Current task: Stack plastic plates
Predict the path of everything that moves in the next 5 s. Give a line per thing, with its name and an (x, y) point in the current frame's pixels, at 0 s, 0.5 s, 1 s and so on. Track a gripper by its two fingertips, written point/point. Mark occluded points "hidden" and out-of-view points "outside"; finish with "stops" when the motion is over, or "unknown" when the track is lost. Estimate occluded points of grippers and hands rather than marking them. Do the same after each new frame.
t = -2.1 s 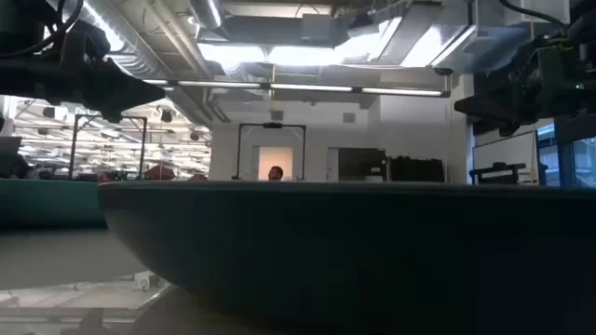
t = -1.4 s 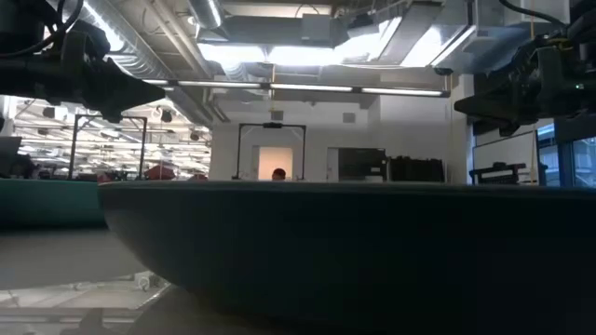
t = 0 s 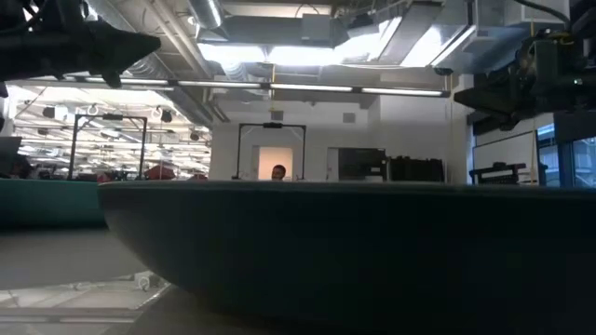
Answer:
robot's left gripper: (161, 42)/(161, 42) (165, 41)/(165, 41) (174, 32)/(174, 32) (184, 54)/(184, 54) (189, 71)/(189, 71) (211, 112)/(211, 112) (235, 150)/(235, 150) (241, 138)/(241, 138) (190, 162)/(179, 159) (193, 188)/(181, 189) (174, 203)/(166, 203)
robot's right gripper: (455, 96)/(455, 97) (445, 93)/(444, 93) (401, 74)/(401, 74) (376, 95)/(376, 96) (347, 106)/(347, 106) (323, 129)/(323, 129) (332, 143)/(332, 143) (349, 142)/(349, 142) stops

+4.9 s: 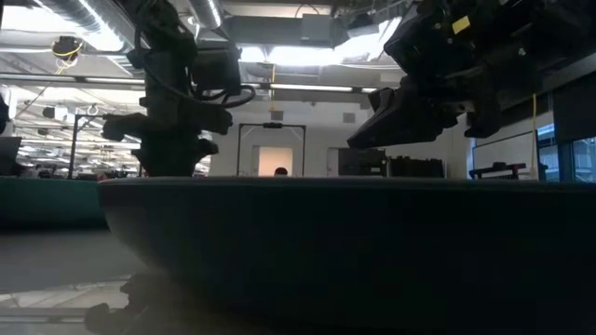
teal plastic plate: (37, 204) (45, 206) (151, 168) (178, 155) (161, 167) (160, 179) (161, 194) stops
robot's left gripper: (179, 203)/(170, 203) (176, 197)/(175, 197) (199, 133)/(199, 133) (156, 116)/(156, 116) (142, 149)/(143, 149) (153, 161)/(153, 161) (154, 158)/(158, 160) (243, 143)/(244, 140) (289, 183)/(285, 184) (300, 199)/(296, 201) (283, 182)/(283, 176)

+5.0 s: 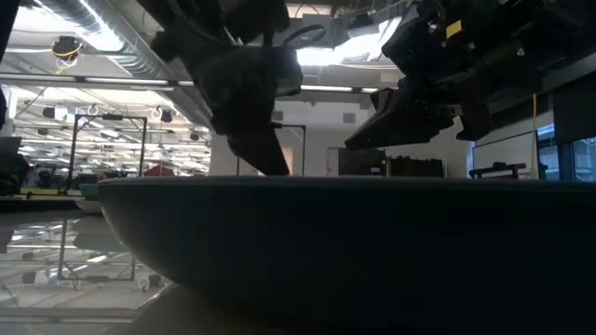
dark blue-grey plastic plate: (382, 251) (382, 251) (382, 251) (382, 251) (298, 247) (236, 169) (192, 127) (167, 155) hidden hidden hidden
robot's left gripper: (283, 182)/(283, 176) (281, 187)/(285, 175) (288, 201)/(292, 188) (278, 232)/(282, 220) (285, 221)/(285, 220) (244, 129)/(244, 128) (175, 93)/(176, 93) (151, 133)/(151, 134) (153, 139)/(156, 141) (206, 127)/(212, 125) (285, 123)/(285, 117)

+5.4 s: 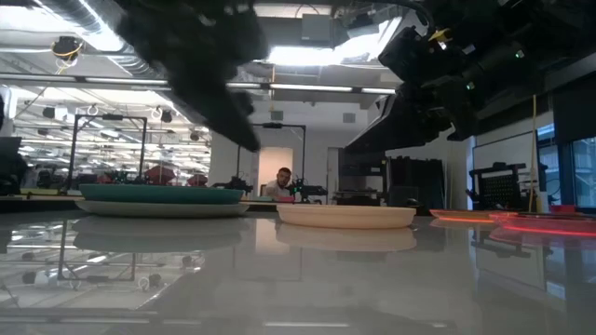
pink plastic plate: hidden hidden hidden hidden hidden (47, 164) (128, 140) (158, 147) (156, 173) (155, 183) (155, 183)
robot's left gripper: (255, 149)/(246, 138) outside outside outside outside (89, 118)/(89, 117) (157, 83)/(157, 84) (147, 126)/(148, 127) (143, 129)/(146, 132) (243, 100)/(244, 94) (300, 139)/(301, 137)
robot's right gripper: (349, 151)/(349, 151) (346, 145)/(346, 145) (344, 140)/(344, 140) stops

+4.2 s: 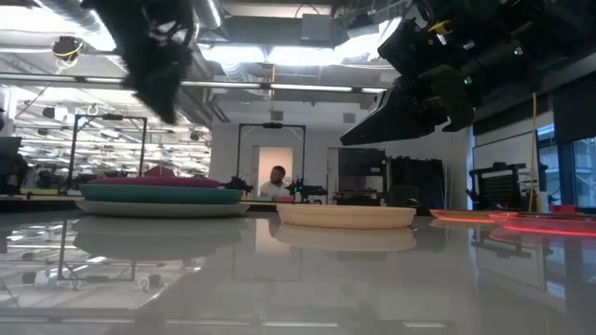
peach plastic plate: (346, 216) (346, 216) (346, 216) (346, 216) (346, 216) (340, 216) (309, 199) (267, 141) (189, 155) (166, 165) (156, 176)
robot's left gripper: (172, 124)/(178, 125) (267, 110)/(267, 105) (317, 163)/(317, 163) (338, 159)/(339, 159) (334, 174)/(333, 173) (317, 220)/(315, 224) (317, 200)/(317, 200) (269, 131)/(268, 131) (197, 145)/(197, 146) (178, 177)/(178, 177) (187, 159)/(187, 160)
robot's right gripper: (344, 141)/(344, 141) (344, 141)/(344, 141) (341, 134)/(341, 134) (388, 88)/(388, 88) (427, 106)/(426, 106) (427, 104)/(426, 104) (427, 105)/(427, 105) (427, 105)/(427, 106) (427, 104)/(426, 105) (426, 102)/(426, 102) (421, 106)/(420, 107)

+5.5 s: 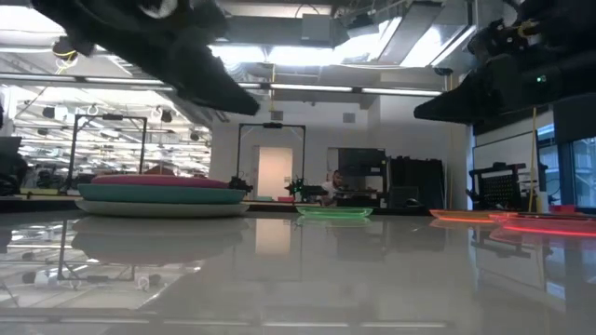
translucent green plate: (334, 212) (334, 212) (334, 212) (334, 212) (334, 212) (336, 212) (342, 213) (347, 212) (348, 204) (350, 195) (351, 188)
robot's left gripper: (257, 113)/(259, 110) (315, 160)/(318, 162) (327, 192)/(330, 196) (323, 200)/(326, 204) (339, 186)/(342, 190) (336, 203)/(340, 209) (348, 213)/(350, 218) (352, 200)/(352, 204) (350, 214)/(352, 219) (352, 215)/(352, 216) (344, 167)/(344, 167)
robot's right gripper: (416, 111)/(415, 114) (411, 116)/(412, 118) (413, 122)/(413, 124) (407, 133)/(407, 134) (405, 135)/(406, 136) (405, 135)/(406, 136) stops

